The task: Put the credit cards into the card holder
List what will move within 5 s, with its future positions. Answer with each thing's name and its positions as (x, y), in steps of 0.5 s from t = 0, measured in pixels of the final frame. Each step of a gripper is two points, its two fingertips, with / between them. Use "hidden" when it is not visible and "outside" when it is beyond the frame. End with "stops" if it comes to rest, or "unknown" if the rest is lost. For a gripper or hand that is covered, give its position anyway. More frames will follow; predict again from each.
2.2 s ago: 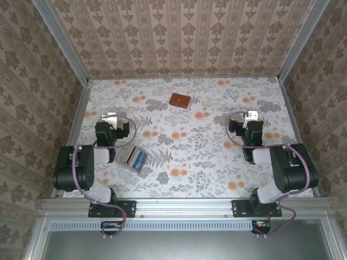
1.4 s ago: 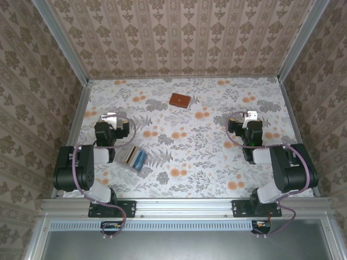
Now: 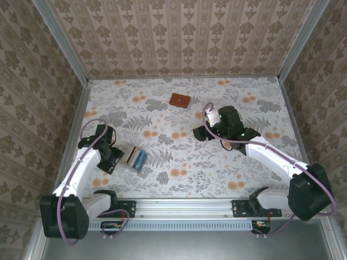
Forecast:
clear plastic card box: (133, 158) (133, 159) (145, 153) (172, 135) (200, 133) stops
brown leather card holder: (180, 100) (180, 100) (180, 100) (180, 100) (180, 100) (180, 100) (180, 100) (180, 100) (179, 100) (175, 100) (173, 110)
gold credit card with black stripe: (131, 155) (131, 156) (145, 151) (171, 133) (199, 130) stops
robot's left gripper: (113, 169)/(119, 159) (117, 161)/(117, 161) (130, 150)/(130, 150) (158, 133)/(158, 133) (186, 134)/(186, 134) (188, 137)/(193, 124) (146, 130)/(157, 117) (128, 138)/(140, 125) (126, 140)/(137, 127) (125, 137)/(137, 124) (137, 119)/(148, 112)
robot's right gripper: (194, 130)/(206, 123) (195, 129)/(207, 122) (194, 123)/(209, 117) (207, 118)/(226, 118) (215, 116)/(233, 121) (215, 118)/(230, 123) (194, 102)/(200, 105) (186, 100)/(191, 105) (185, 101)/(187, 104) (183, 103)/(183, 103) (179, 102)/(179, 102)

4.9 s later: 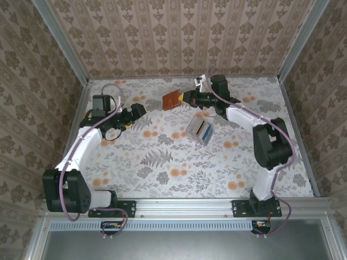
brown leather card holder: (172, 100) (175, 151) (178, 163) (178, 163) (179, 164) (181, 159) (182, 155) (184, 157) (185, 161) (183, 161) (182, 161)
robot's left gripper: (134, 121)/(146, 112) (144, 135)/(154, 129) (160, 153)/(170, 150) (168, 165)/(174, 164) (170, 170)/(175, 168) (174, 163)/(174, 163) (177, 159)/(177, 159) (175, 160)/(177, 160) (170, 164)/(180, 160) (171, 162)/(180, 157) (169, 163)/(178, 159)
robot's right gripper: (179, 99)/(179, 99) (178, 143)/(178, 143) (193, 152)/(199, 153) (189, 165)/(195, 168) (183, 159)/(188, 162) (185, 157)/(191, 158) (183, 156)/(190, 156) (193, 155)/(193, 155) (193, 156)/(194, 156) (187, 157)/(187, 157) (185, 155)/(185, 155)

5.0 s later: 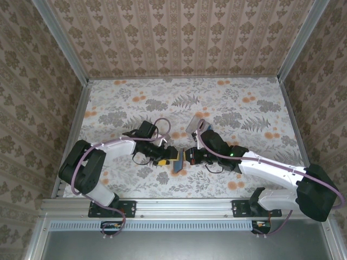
clear plastic card box: (200, 131) (200, 131) (200, 131) (200, 131) (200, 131) (200, 131) (200, 131) (202, 132) (204, 133) stops
gold credit card with black stripe: (200, 128) (200, 128) (200, 128) (200, 128) (200, 128) hidden hidden hidden hidden (206, 131) (207, 131)
robot's left gripper: (169, 163)/(178, 159) (169, 162)/(171, 162) (170, 163)/(170, 163) (171, 162)/(173, 162) (166, 160)/(171, 158) (169, 159)/(169, 159) (171, 162)/(171, 162) stops
robot's right gripper: (185, 155)/(185, 155) (187, 155)/(187, 155) (199, 160)/(206, 160) (186, 155)/(192, 155) (191, 164)/(196, 164) (192, 153)/(200, 154) (197, 126)/(210, 129) (195, 123)/(207, 124) (204, 123)/(212, 123) (205, 124)/(211, 124) (201, 125)/(212, 126)

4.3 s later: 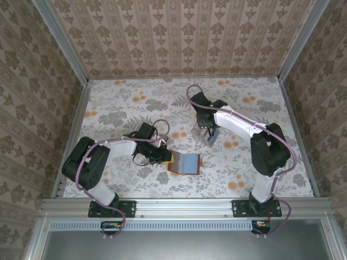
brown leather card holder: (184, 163) (185, 163) (185, 164) (186, 164) (188, 165) (188, 165) (188, 165) (189, 165) (190, 166) (191, 167) (193, 167)
gold credit card with black stripe: (206, 131) (206, 131) (207, 131) (207, 132) (209, 133) hidden hidden (196, 164) stops
robot's left gripper: (172, 161)/(173, 161) (173, 162)/(173, 162) (174, 163)/(174, 162) (174, 163)/(175, 163) (176, 163)/(176, 163) (176, 163)/(176, 163) (177, 164)/(178, 164) (176, 164)/(179, 163) (174, 164)/(174, 164) (176, 166)/(176, 166) (178, 167)/(178, 167)
robot's right gripper: (207, 123)/(211, 123) (202, 124)/(213, 125) (200, 126)/(212, 128) (205, 127)/(212, 127) (209, 128)/(211, 128) (210, 128)/(211, 128) (196, 153)/(196, 153) (198, 162)/(198, 162) stops

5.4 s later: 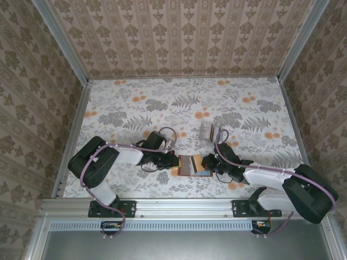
brown leather card holder: (195, 166) (196, 165) (196, 164) (195, 165) (193, 164) (191, 164) stops
gold credit card with black stripe: (199, 163) (194, 163) (192, 163) (190, 164) (188, 164) (186, 163) stops
robot's right gripper: (202, 162)/(203, 162) (198, 163)/(199, 163) (192, 163)/(194, 163) (193, 165)/(196, 165) (190, 165)/(192, 165) (184, 164)/(187, 164) (191, 163)/(198, 164) (194, 166)/(199, 167) (191, 165)/(196, 165) (192, 164)/(200, 165) (195, 166)/(203, 167)

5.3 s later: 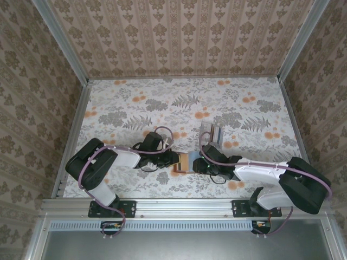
robot's left gripper: (178, 162)/(180, 161) (179, 162)/(180, 161) (179, 162)/(181, 161) (179, 162)/(181, 161) (180, 162)/(181, 161) (180, 162)/(182, 161) (180, 162)/(182, 161) (181, 162)/(182, 161) (175, 160)/(181, 156) (172, 159)/(179, 154) (174, 160)/(176, 159)
robot's right gripper: (195, 166)/(201, 167) (191, 165)/(198, 165) (190, 164)/(196, 164) (194, 163)/(201, 163) (196, 165)/(205, 165) (196, 165)/(202, 165) (194, 164)/(200, 164) (190, 163)/(197, 163) (184, 161)/(191, 161) (176, 163)/(184, 163) (179, 158)/(187, 158)

